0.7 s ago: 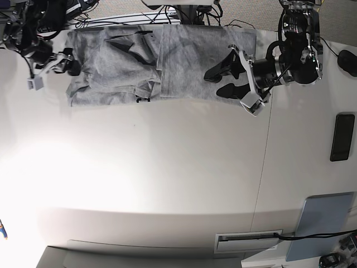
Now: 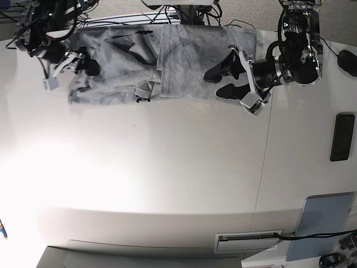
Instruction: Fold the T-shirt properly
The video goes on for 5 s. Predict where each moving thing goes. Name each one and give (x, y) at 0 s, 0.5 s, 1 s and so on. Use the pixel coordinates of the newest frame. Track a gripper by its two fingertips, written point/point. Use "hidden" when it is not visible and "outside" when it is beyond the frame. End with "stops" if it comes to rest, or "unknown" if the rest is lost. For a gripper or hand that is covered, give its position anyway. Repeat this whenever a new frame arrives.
grey T-shirt with black lettering: (162, 65) (163, 65) (164, 65) (134, 71) (133, 77) (158, 80) (168, 82) (172, 82) (175, 83) (175, 83) (176, 87)
robot's left gripper: (219, 94)/(208, 80) (219, 94)/(208, 80) (219, 94)/(208, 80) (220, 94)/(208, 80) (206, 79)/(195, 68) (194, 67)/(184, 55) (195, 67)/(185, 55) (211, 75)/(201, 64) (222, 85)/(214, 76) (174, 44)/(171, 36) (185, 54)/(179, 47)
robot's right gripper: (102, 68)/(91, 68) (105, 71)/(94, 71) (119, 71)/(110, 72) (78, 75)/(76, 75) (88, 93)/(85, 93) (167, 95)/(165, 96) (186, 77)/(179, 84) (203, 81)/(193, 92) (142, 117)/(132, 122) (163, 136)/(162, 136) (140, 123)/(140, 123)

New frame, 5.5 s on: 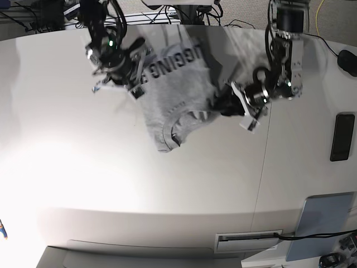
grey T-shirt with black lettering: (178, 94) (184, 95) (184, 95) (190, 102) (199, 112) (205, 114) stops
robot's left gripper: (227, 113)/(220, 109) (243, 136)/(234, 132) (234, 124)/(225, 120) (233, 129)/(232, 128) (242, 154)/(240, 153) (255, 158)/(243, 153) (258, 142)/(258, 142) (293, 90)/(293, 90) outside outside (243, 2)/(241, 3)
robot's right gripper: (136, 75)/(135, 75) (137, 62)/(136, 62) (137, 62)/(136, 62) (136, 62)/(136, 63) (136, 62)/(136, 63) (136, 62)/(136, 63) (127, 59)/(127, 59) (93, 40)/(93, 40) outside outside (95, 12)/(95, 12)

